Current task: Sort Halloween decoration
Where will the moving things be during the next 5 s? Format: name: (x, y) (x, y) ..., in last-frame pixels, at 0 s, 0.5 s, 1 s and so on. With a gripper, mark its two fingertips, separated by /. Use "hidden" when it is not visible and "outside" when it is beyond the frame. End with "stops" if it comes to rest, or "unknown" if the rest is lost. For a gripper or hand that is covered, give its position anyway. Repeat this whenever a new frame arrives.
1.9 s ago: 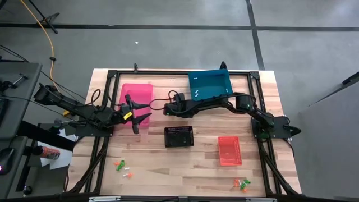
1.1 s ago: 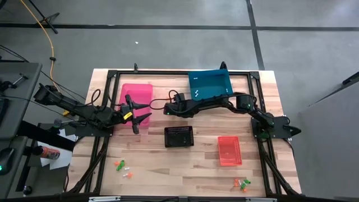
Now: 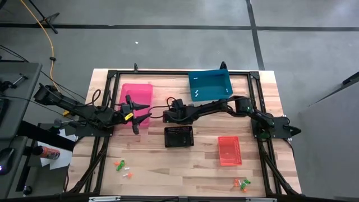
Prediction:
small white bone: hidden hidden hidden hidden hidden hidden hidden (196, 106) (197, 99) (199, 94) hidden
robot's left gripper: (150, 106)/(152, 113) (150, 106)/(152, 113) (150, 106)/(152, 113) (150, 107)/(152, 113) (150, 106)/(152, 113) (150, 107)/(152, 113) (150, 107)/(152, 113) (152, 113)/(153, 120) (159, 100)/(161, 106) (162, 99)/(163, 105) (161, 97)/(163, 103)
robot's right gripper: (175, 108)/(179, 107) (175, 105)/(180, 103) (176, 103)/(180, 102) (179, 104)/(179, 104) (180, 108)/(180, 108) (197, 110)/(197, 110) (211, 113)/(211, 113) (196, 108)/(196, 108) (197, 100)/(197, 100) (202, 90)/(202, 90) (216, 83)/(216, 83)

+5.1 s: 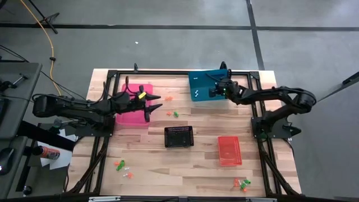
robot's left gripper: (161, 98)/(163, 104) (161, 100)/(162, 106) (162, 101)/(163, 107) (162, 106)/(161, 113) (150, 147)/(149, 154) (128, 180)/(129, 187) (128, 173)/(128, 179) (123, 172)/(124, 177) (125, 174)/(126, 180) (125, 173)/(126, 178) (127, 174)/(127, 174)
robot's right gripper: (215, 85)/(216, 84) (208, 84)/(214, 82) (192, 108)/(194, 99) (192, 113)/(193, 103) (192, 109)/(193, 100) stops

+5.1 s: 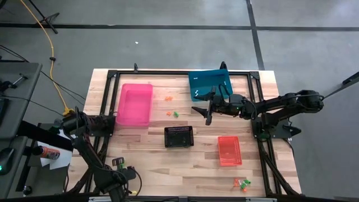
small white bone: hidden hidden hidden (177, 122) (178, 108) (182, 96) hidden hidden (191, 90) stops
robot's left gripper: (127, 174)/(127, 174) (122, 171)/(122, 171) (146, 155)/(146, 155) (176, 129)/(176, 129) (179, 105)/(179, 105) (179, 98)/(179, 98) (194, 84)/(194, 84) (195, 86)/(196, 87) (181, 88)/(182, 95) (162, 105)/(163, 113) (159, 106)/(160, 114)

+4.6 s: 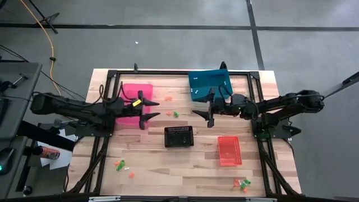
robot's right gripper: (192, 110)/(193, 100) (189, 114)/(190, 105) (218, 177)/(221, 168) (238, 191)/(247, 186) (237, 190)/(243, 183) (238, 189)/(243, 181) (239, 188)/(244, 179) (240, 185)/(242, 181) (239, 186)/(241, 183) (239, 185)/(239, 185) (241, 181)/(241, 181)

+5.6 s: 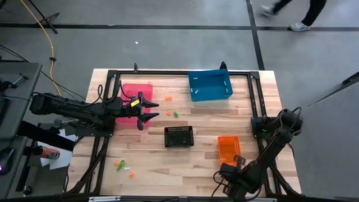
small white bone: hidden hidden (188, 137) (189, 116) (188, 117) (188, 116) (191, 108) (196, 93) hidden hidden (197, 90)
robot's left gripper: (159, 106)/(160, 113) (159, 106)/(160, 113) (159, 107)/(160, 114) (162, 107)/(163, 115) (166, 108)/(166, 115) (166, 113)/(166, 113) stops
robot's right gripper: (227, 175)/(227, 175) (199, 160)/(199, 159) (187, 139)/(187, 139) (189, 115)/(189, 115) (188, 116)/(188, 116) (188, 117)/(188, 117) (188, 103)/(188, 103) (206, 80)/(206, 80) (205, 84)/(205, 84) (205, 85)/(207, 84) (195, 98)/(199, 93)

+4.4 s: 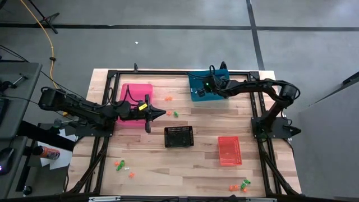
robot's left gripper: (166, 112)/(166, 112) (166, 113)/(166, 113) (166, 114)/(166, 114) (166, 114)/(166, 114) (166, 118)/(166, 118) (166, 118)/(166, 118) (166, 118)/(166, 118) (146, 150)/(146, 150) (154, 149)/(154, 149) (147, 161)/(146, 163) (130, 163)/(130, 170)
robot's right gripper: (205, 85)/(207, 84) (197, 92)/(202, 87) (192, 123)/(193, 116) (192, 118)/(193, 114) (192, 114)/(192, 114) (198, 137)/(198, 136) (203, 145)/(203, 143) (202, 158)/(201, 156) (201, 159)/(201, 157) (201, 155)/(201, 153) (201, 153)/(201, 151)

